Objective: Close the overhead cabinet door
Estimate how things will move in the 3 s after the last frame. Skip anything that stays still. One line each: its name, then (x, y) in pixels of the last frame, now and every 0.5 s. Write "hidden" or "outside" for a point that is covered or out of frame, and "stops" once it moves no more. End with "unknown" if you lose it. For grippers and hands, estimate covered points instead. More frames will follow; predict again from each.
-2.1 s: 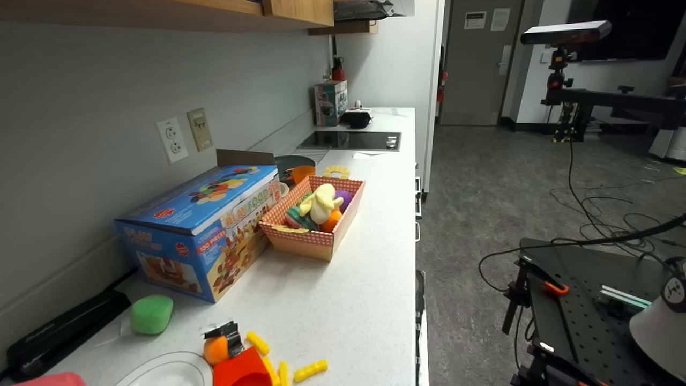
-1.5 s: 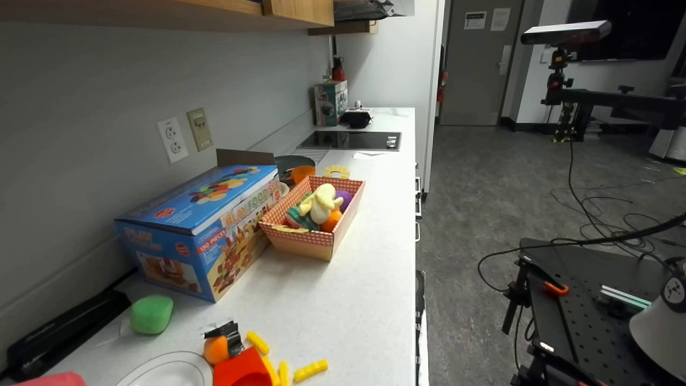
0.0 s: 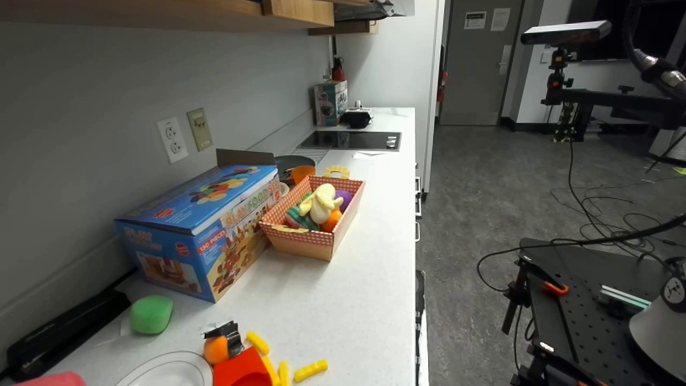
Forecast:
wooden cabinet door: (349, 2) (284, 3) (242, 4) stops

